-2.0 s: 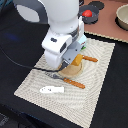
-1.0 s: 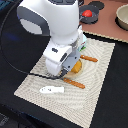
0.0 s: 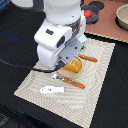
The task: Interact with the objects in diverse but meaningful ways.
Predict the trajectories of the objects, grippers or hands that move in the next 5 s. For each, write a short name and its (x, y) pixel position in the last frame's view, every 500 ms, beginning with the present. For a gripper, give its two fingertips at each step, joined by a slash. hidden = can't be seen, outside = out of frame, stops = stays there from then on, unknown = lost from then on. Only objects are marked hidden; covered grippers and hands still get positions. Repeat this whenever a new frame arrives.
white toy fish: (52, 90) (52, 90) (52, 90) (52, 90) (52, 90) (52, 90) (52, 90) (52, 90) (53, 90) (63, 83) (77, 60)
gripper: (60, 64)/(72, 50) (48, 73)/(63, 58) (39, 84)/(51, 67) (39, 91)/(45, 72) (43, 94)/(47, 75) (47, 98)/(51, 78) (48, 100)/(51, 81) (48, 95)/(50, 86) (48, 94)/(50, 87) (57, 88)/(58, 80) (73, 64)/(73, 57)

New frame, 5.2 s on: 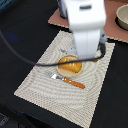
white toy fish: (82, 50) (94, 24) hidden hidden hidden hidden hidden hidden (101, 0) (102, 2) (101, 4)
gripper: (79, 52)/(78, 45) (92, 23)/(89, 17) outside outside outside outside outside outside outside (99, 2)/outside (97, 5)/(93, 2)

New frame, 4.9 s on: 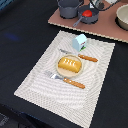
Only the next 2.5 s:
white toy fish: (102, 4) (97, 8) (93, 11) (93, 12) stops
gripper: (98, 4)/(94, 1) (94, 7)/(90, 4) (94, 7)/(90, 4) (97, 4)/outside outside outside

